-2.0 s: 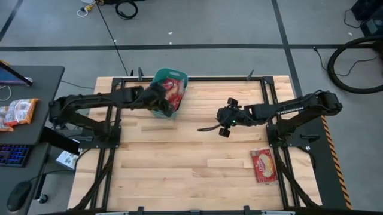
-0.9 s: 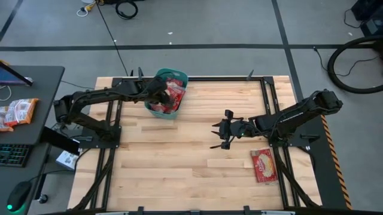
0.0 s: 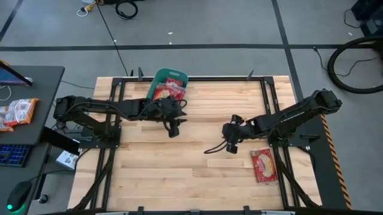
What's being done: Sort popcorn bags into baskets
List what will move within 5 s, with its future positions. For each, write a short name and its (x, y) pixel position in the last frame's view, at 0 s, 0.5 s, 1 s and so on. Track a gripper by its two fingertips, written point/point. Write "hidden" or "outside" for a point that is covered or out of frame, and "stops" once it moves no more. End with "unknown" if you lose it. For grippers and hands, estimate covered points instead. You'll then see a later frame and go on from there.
red popcorn bag: (264, 165) (264, 165) (264, 165) (249, 165) (224, 154) (218, 150) (216, 146) (217, 145) (218, 144) (214, 146) (201, 151)
robot's left gripper: (187, 115)/(188, 120) (192, 117)/(192, 123) (189, 130)/(188, 136) (178, 135)/(177, 141) (174, 143)/(172, 149) (173, 142)/(172, 148) (173, 141)/(172, 146) (171, 141)/(170, 146) (170, 143)/(168, 148) (170, 146)/(168, 151) (180, 146)/(175, 156)
robot's right gripper: (221, 137)/(222, 133) (248, 150)/(250, 147) (258, 159)/(261, 156) (248, 165)/(251, 163) (210, 151)/(213, 147) (207, 158)/(208, 154) (205, 156)/(207, 151) (206, 156)/(211, 147) (214, 154)/(216, 149) (215, 154)/(215, 154) (202, 159)/(202, 158)

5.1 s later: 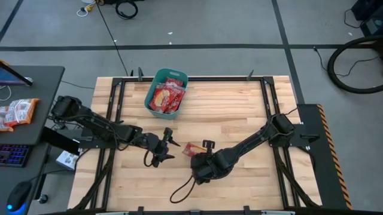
red popcorn bag: (198, 152) (188, 152) (186, 151) (180, 113) (168, 85) (161, 83) (160, 88) stops
robot's left gripper: (180, 146)/(175, 157) (182, 146)/(178, 155) (179, 149)/(179, 150) (173, 114)/(174, 116) (161, 84)/(162, 85) (156, 86)/(157, 86) (159, 90)/(163, 94) (170, 101)/(173, 108) (171, 112)/(173, 119) (158, 114)/(159, 120) (149, 113)/(150, 120)
robot's right gripper: (200, 158)/(200, 158) (188, 157)/(188, 157) (187, 156)/(187, 154) (202, 136)/(205, 132) (207, 138)/(210, 135) (206, 143)/(209, 139) (206, 144)/(209, 141) (211, 144)/(213, 141) (216, 146)/(217, 144) (216, 137)/(216, 136) (223, 122)/(223, 122)

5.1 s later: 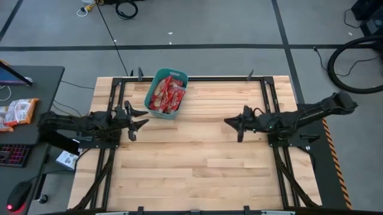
robot's right gripper: (223, 120)/(223, 120) (232, 114)/(232, 113) (238, 110)/(238, 110) stops

